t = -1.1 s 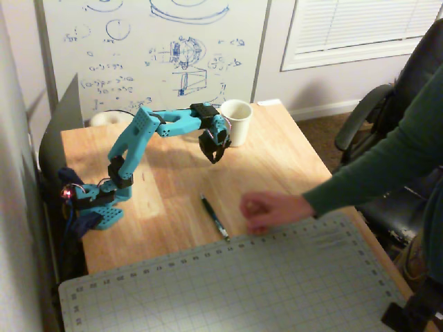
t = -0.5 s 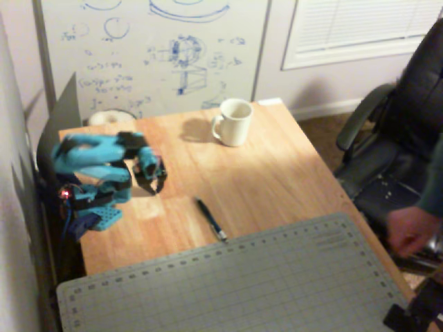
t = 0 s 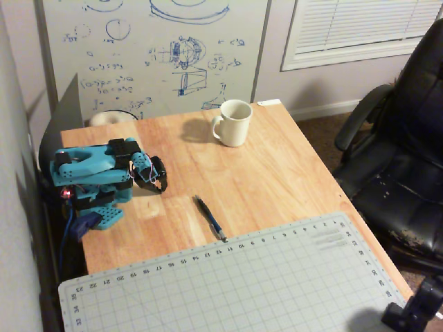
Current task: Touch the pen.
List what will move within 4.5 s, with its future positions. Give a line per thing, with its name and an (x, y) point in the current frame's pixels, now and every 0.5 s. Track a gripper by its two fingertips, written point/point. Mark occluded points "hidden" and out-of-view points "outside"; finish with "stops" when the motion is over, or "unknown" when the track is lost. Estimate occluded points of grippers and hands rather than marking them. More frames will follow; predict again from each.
robot gripper: (161, 193)/(164, 191) (161, 193)/(164, 191) (161, 193)/(164, 191) (161, 193)/(164, 191) (166, 189)/(170, 187) (183, 188)/(186, 186) (199, 203)/(202, 202) (208, 207)/(210, 206) stops

